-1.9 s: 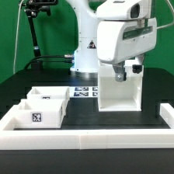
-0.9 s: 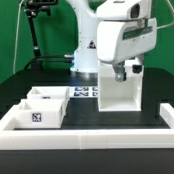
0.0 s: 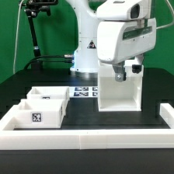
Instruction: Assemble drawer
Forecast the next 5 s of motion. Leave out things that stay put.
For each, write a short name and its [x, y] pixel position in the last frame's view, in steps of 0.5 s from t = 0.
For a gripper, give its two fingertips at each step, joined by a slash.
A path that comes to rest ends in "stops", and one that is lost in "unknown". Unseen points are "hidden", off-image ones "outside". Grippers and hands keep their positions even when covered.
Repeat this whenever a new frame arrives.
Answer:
white drawer housing: [120, 85] [120, 85] [120, 85] [120, 85] [120, 85] [120, 85] [120, 85] [120, 85] [121, 86] [121, 87] [120, 90]
gripper: [123, 80]/[136, 73] [126, 59]/[140, 55] [125, 62]/[139, 58] [126, 54]/[148, 53] [126, 57]/[148, 56] [128, 61]/[152, 60] [126, 71]/[150, 69] [135, 70]/[144, 70] [139, 70]/[140, 70] [139, 70]/[140, 70] [142, 76]/[144, 76]

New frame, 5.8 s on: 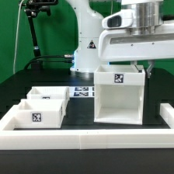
white drawer housing: [119, 94] [120, 95] [126, 95] [133, 96] [144, 96] [149, 100] [151, 102] [152, 104] [153, 105] stops
gripper: [143, 78]/[145, 78] [144, 78]/[146, 78] [146, 79]/[148, 79] [141, 82]/[142, 83] [147, 83]/[147, 84] [156, 88]/[156, 88] [156, 89]/[157, 89] [160, 91]/[161, 92] [160, 93]/[161, 94] [157, 91]/[166, 96] [154, 87]/[169, 93]

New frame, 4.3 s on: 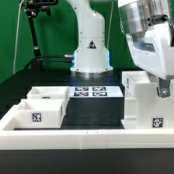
gripper: [160, 93]/[163, 94] [156, 90]/[168, 97] [142, 74]/[161, 76] [126, 70]/[150, 69] [95, 74]/[127, 68] [73, 80]/[103, 74] [72, 81]/[102, 78] [61, 92]/[89, 91] [61, 93]/[89, 91] [51, 100]/[78, 99] [49, 112]/[76, 112]

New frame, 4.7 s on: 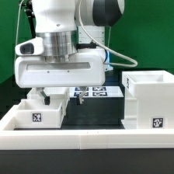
white drawer with knob: [40, 113] [40, 113] [41, 113] [42, 113] [42, 113] [48, 109] [53, 107] [58, 108] [63, 108] [71, 109] [80, 112]
gripper: [49, 105]/[76, 104] [49, 115]/[76, 114] [51, 116]/[77, 116] [61, 116]/[67, 116] [63, 116]/[65, 116] [64, 116]/[66, 116] [75, 102]/[76, 102] [74, 104]/[76, 104] [74, 105]/[75, 105] [74, 106]/[74, 106] [71, 107]/[71, 106]

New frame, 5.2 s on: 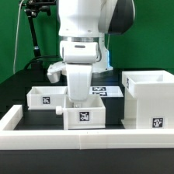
white drawer with knob: [83, 113] [97, 116] [98, 117] [106, 119] [110, 120] [115, 121] [118, 121] [118, 121] stops
gripper: [77, 109]/[77, 108] [91, 111]/[91, 111] [91, 113]/[91, 112] [101, 114]/[101, 113] [103, 116]/[103, 115] [108, 117]/[108, 116] [108, 117]/[108, 116] [109, 117]/[109, 116] [110, 109]/[108, 101] [85, 106]/[84, 97] [81, 110]/[81, 101]

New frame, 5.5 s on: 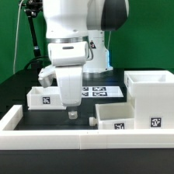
white drawer with knob: [117, 122] [127, 122] [138, 121] [145, 121] [147, 121] stops
gripper: [74, 116]/[73, 106] [84, 122]/[80, 111] [104, 121]/[101, 110] [115, 120]/[112, 108] [110, 118]/[109, 106] [83, 105]/[87, 95] [74, 98]/[80, 90] [73, 98]/[80, 90] [55, 92]/[74, 86] [54, 92]/[77, 87] [58, 92]/[82, 90]

